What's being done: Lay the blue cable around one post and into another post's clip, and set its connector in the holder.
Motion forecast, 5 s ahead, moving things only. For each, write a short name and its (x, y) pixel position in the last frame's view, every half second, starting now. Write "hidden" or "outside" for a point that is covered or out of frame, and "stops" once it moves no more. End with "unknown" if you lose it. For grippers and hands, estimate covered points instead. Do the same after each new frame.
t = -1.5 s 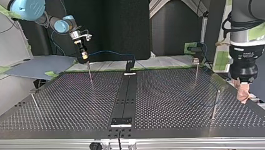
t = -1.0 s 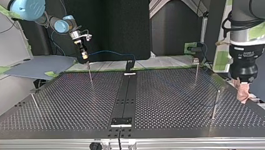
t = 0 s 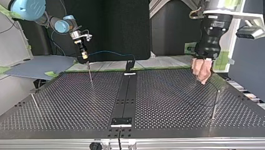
robot's left gripper: (202, 68) (179, 61) (167, 56) (155, 55) (146, 52) (137, 46) (121, 35) (110, 22) (111, 32) (109, 40) (108, 43)

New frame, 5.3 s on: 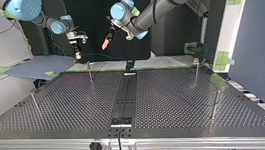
blue cable: (167, 84) (166, 84) (166, 84) (166, 84) (166, 84) (166, 84) (165, 84) (164, 84) (162, 83) (161, 82) (160, 81)
robot's left gripper: (107, 42) (107, 47) (108, 49) (109, 49) (106, 51) (108, 54) (104, 57) (102, 60) (99, 61) (100, 61) (101, 62)
robot's right gripper: (79, 56) (79, 55) (77, 55) (78, 55) (77, 55) (77, 55) (76, 55) (72, 56) (70, 57) (64, 58) (64, 59)

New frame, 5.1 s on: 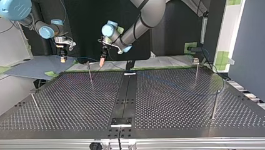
blue cable: (160, 80) (159, 80) (140, 62) (132, 65) (131, 63) (130, 61) (130, 59) (130, 57) (129, 55) (129, 54) (128, 53)
robot's left gripper: (102, 61) (103, 62) (102, 58) (100, 62) (102, 65) (106, 68) (105, 66) (102, 61) (99, 56) (101, 55) (101, 55)
robot's right gripper: (64, 59) (63, 60) (62, 60) (62, 60) (61, 62) (60, 64) (60, 65) (61, 65) (62, 65) stops

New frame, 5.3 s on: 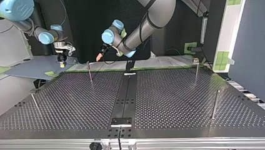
blue cable: (128, 53) (128, 53) (123, 50) (121, 51) (118, 53) (116, 55) (114, 56) (114, 55) stops
robot's left gripper: (101, 55) (102, 56) (100, 48) (100, 48) (101, 44) (102, 44) (102, 44) (101, 43) (100, 43) stops
robot's right gripper: (63, 64) (60, 66) (55, 69) (50, 73) (42, 80) (32, 86) (24, 85) (27, 84) (30, 82) (31, 84) (31, 87)

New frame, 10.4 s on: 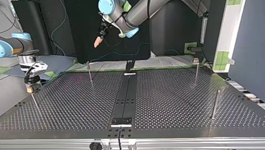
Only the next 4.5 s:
robot's left gripper: (99, 40) (112, 42) (124, 48) (127, 55) (128, 57) (134, 45) (134, 36) (131, 32) (134, 31) (133, 35)

